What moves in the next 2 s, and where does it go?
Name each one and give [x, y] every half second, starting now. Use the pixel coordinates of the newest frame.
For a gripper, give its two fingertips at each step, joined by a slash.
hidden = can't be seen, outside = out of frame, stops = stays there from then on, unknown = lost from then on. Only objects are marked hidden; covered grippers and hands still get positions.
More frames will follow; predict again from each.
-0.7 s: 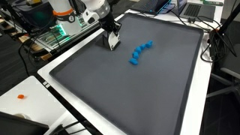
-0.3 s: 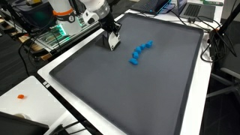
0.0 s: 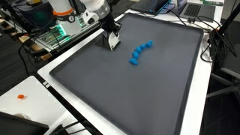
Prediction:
gripper: [116, 35]/[117, 35] [112, 35]/[119, 36] [109, 32]/[122, 32] [110, 24]/[125, 23] [112, 16]/[129, 14]

